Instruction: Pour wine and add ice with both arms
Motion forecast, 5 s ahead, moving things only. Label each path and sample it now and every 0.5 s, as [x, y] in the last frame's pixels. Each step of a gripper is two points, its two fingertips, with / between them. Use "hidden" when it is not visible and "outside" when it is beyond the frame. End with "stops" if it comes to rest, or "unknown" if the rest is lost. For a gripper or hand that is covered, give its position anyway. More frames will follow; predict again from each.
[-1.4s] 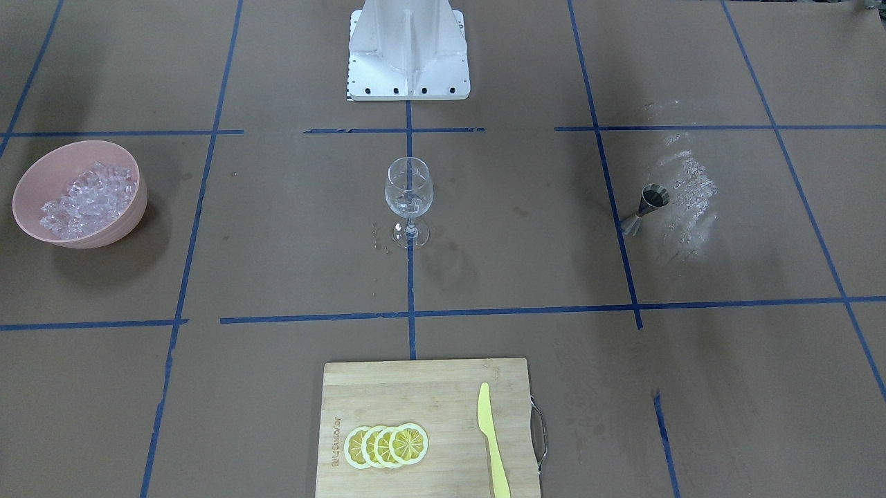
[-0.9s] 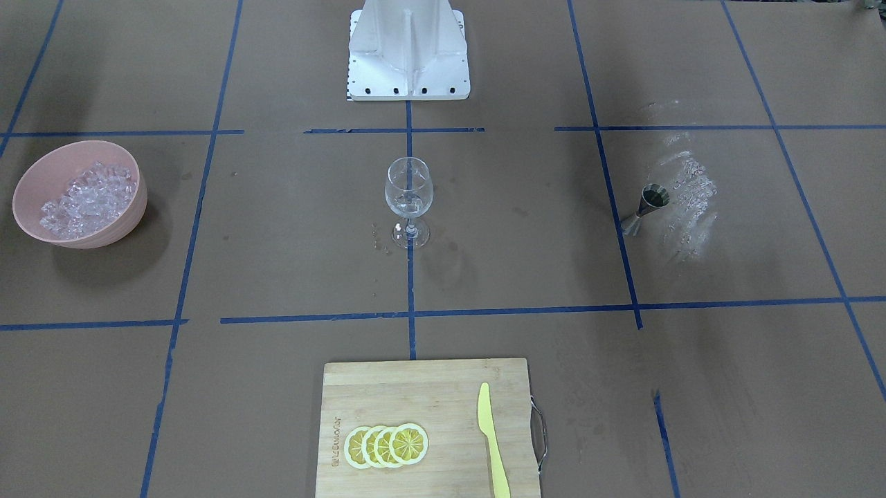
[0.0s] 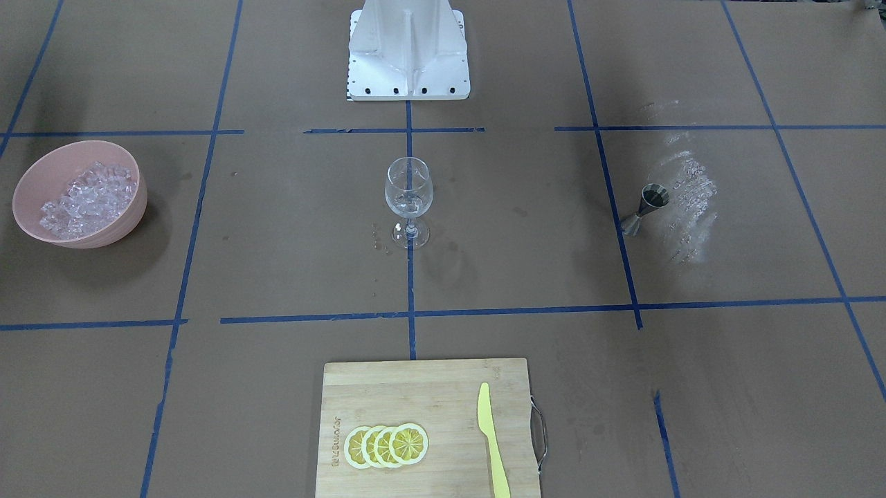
robot's left gripper: outside outside outside/[868, 149] [814, 204]/[752, 178] [729, 205]/[673, 190] [694, 194]/[643, 186] [678, 195]/[629, 190] [668, 207]/[622, 203] [668, 213]/[622, 209] [663, 215]/[623, 212] [664, 217]/[628, 215]

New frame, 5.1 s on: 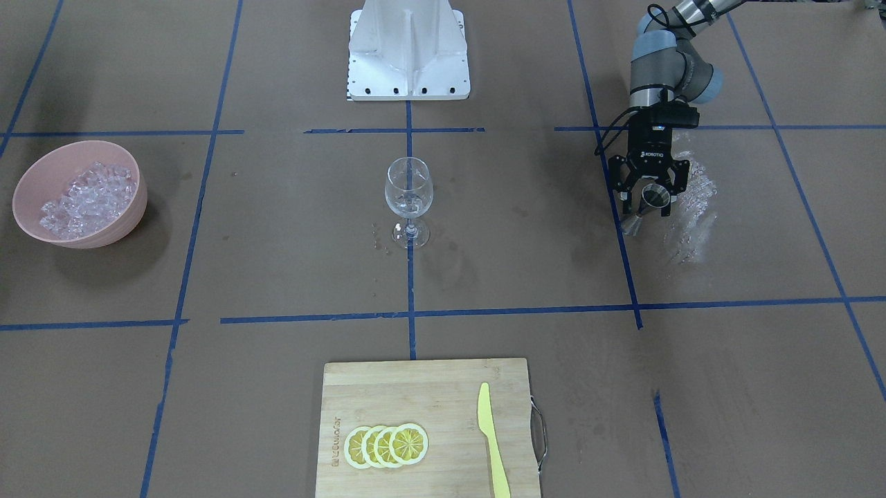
steel jigger: [645, 209] [647, 209] [648, 209] [649, 208] [644, 201] [620, 198] [570, 202] [527, 193] [484, 184] [447, 175] [448, 173]
robot's left gripper: [665, 217]/[628, 215] [664, 218]/[628, 215] [652, 221]/[635, 220] [649, 221]/[638, 220] [648, 216]/[637, 215] [626, 211]/[613, 209] [576, 221]/[562, 218] [536, 213]/[523, 211] [483, 205]/[471, 203] [452, 191]/[442, 189] [448, 188]/[440, 187]

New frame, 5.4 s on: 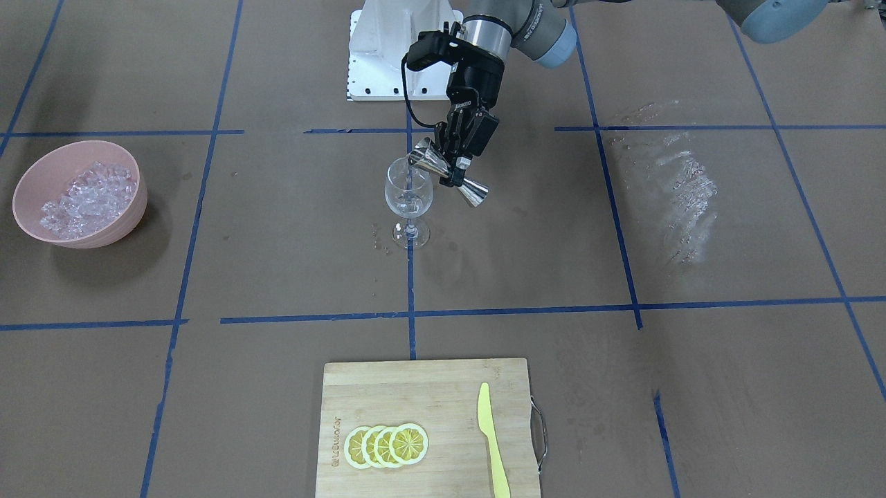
steel jigger: [448, 172] [451, 170] [454, 168] [457, 165] [455, 159] [453, 153] [463, 150] [503, 156] [542, 163] [584, 176] [627, 192]
robot's left gripper: [454, 186]/[447, 187] [462, 185]/[457, 187] [466, 181]/[462, 184] [460, 177]/[458, 181] [456, 172]/[456, 177] [454, 165]/[453, 170] [472, 154]/[468, 160] [496, 163]/[489, 168] [537, 180]/[526, 179] [608, 189]/[596, 186] [639, 207]/[628, 205]

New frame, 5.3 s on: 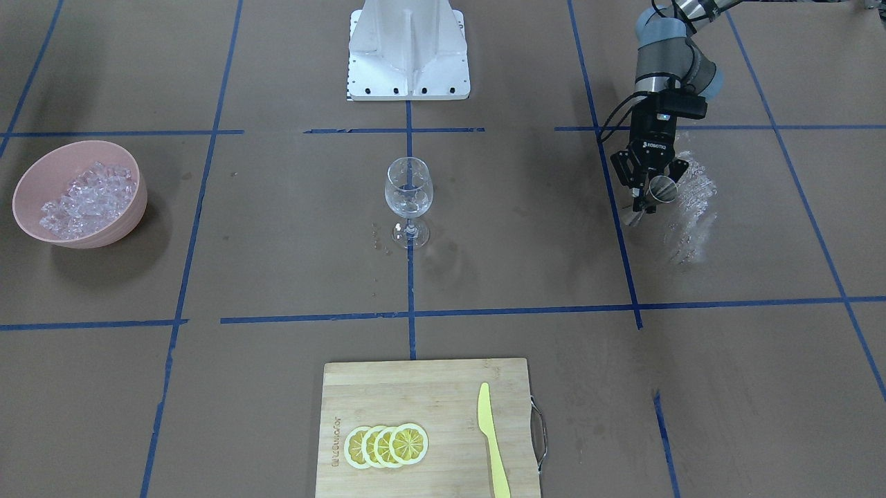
robot's left gripper: [654, 216]/[643, 215] [659, 220]/[648, 220] [653, 221]/[643, 220] [648, 222]/[638, 221] [651, 222]/[633, 221] [661, 218]/[623, 215] [673, 208]/[625, 204] [688, 208]/[635, 203] [757, 249]/[692, 244] outside/[811, 279] outside

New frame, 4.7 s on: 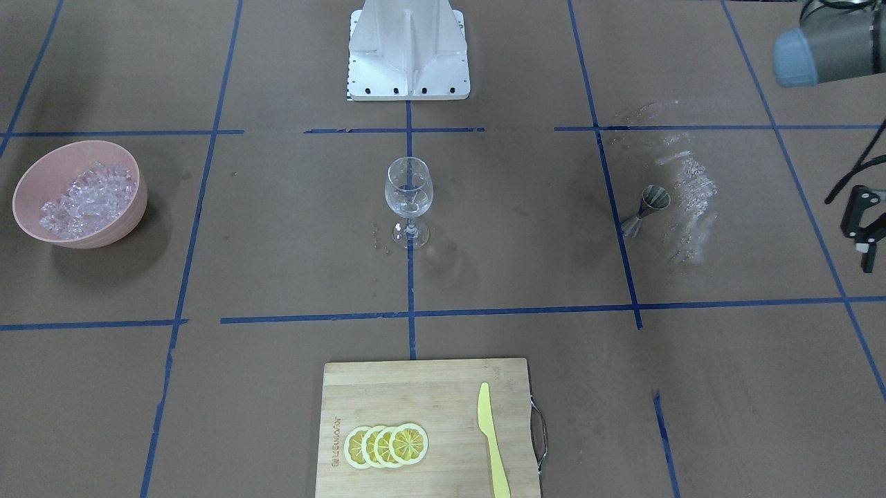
clear ice cube: [93, 192] [93, 192] [93, 192] [93, 192] [93, 192] [93, 192] [93, 192] [93, 192] [93, 192] [103, 190] [174, 176]
robot's left gripper: outside/[869, 271] outside outside outside outside outside outside stops
robot's right gripper: outside outside outside outside outside [45, 169]/outside [96, 188]/[51, 188] [102, 192]/[65, 193] [98, 195]/[76, 196] [104, 195]/[91, 196] [140, 184]/[126, 185]

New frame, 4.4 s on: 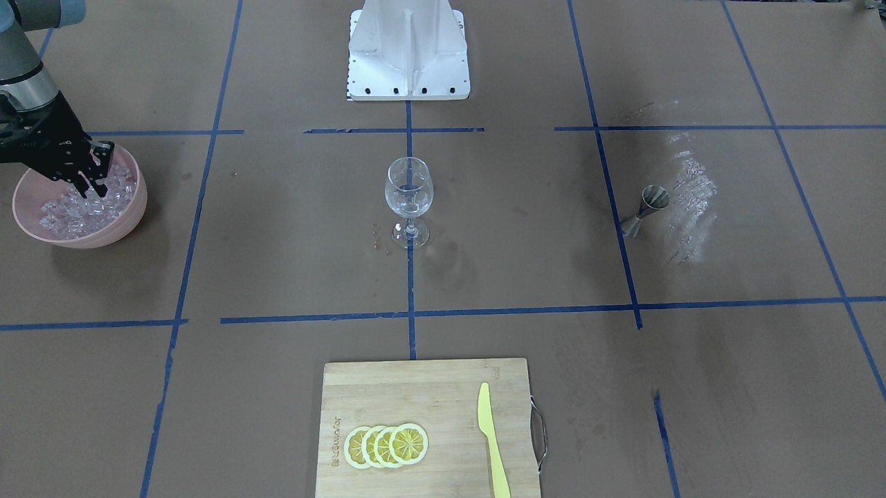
clear ice cube: [93, 192] [164, 178] [235, 163] [298, 156] [358, 153] [410, 154] [409, 183] [408, 200] stops
robot's right gripper: [102, 195]/[90, 196] [130, 184]/[117, 186] [228, 172]/[214, 174] [339, 140]/[325, 141] [407, 148]/[393, 148] [423, 163]/[409, 163] [419, 166]/[405, 167] [430, 161]/[382, 162] [386, 158]/[327, 163] [244, 183]/[179, 195] [50, 193]/outside

